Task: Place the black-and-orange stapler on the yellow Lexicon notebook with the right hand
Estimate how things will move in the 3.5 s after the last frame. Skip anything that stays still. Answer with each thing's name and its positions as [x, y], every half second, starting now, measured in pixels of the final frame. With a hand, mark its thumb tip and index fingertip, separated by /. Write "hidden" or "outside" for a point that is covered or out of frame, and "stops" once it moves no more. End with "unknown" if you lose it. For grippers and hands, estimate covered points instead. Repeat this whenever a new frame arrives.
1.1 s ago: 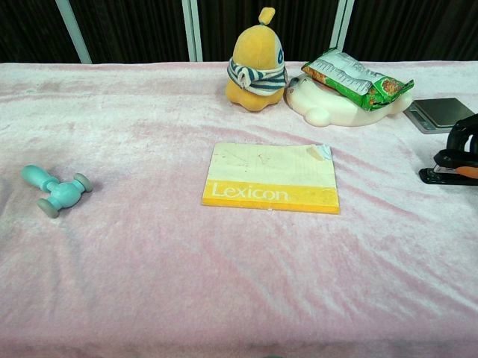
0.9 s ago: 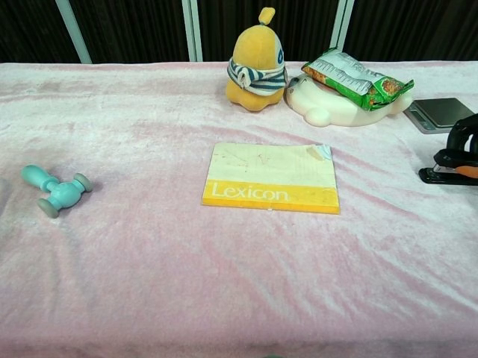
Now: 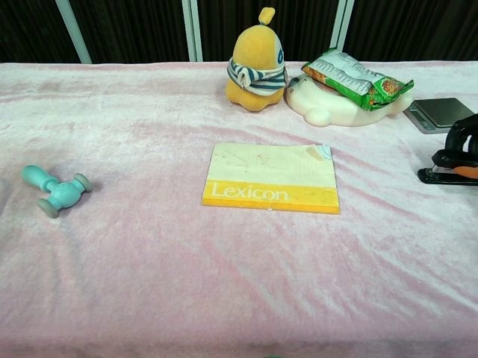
black-and-orange stapler: [461, 169] [458, 163] [419, 148] [347, 144] [291, 151] [275, 155] [275, 159] [279, 162]
right robot hand: [477, 166]/[450, 152] [477, 159]/[447, 145] [450, 141]/[406, 128] [363, 136]/[334, 124] [298, 144]/[278, 131] [277, 150]/[263, 136] [276, 157]/[261, 142] [280, 166]/[258, 131]

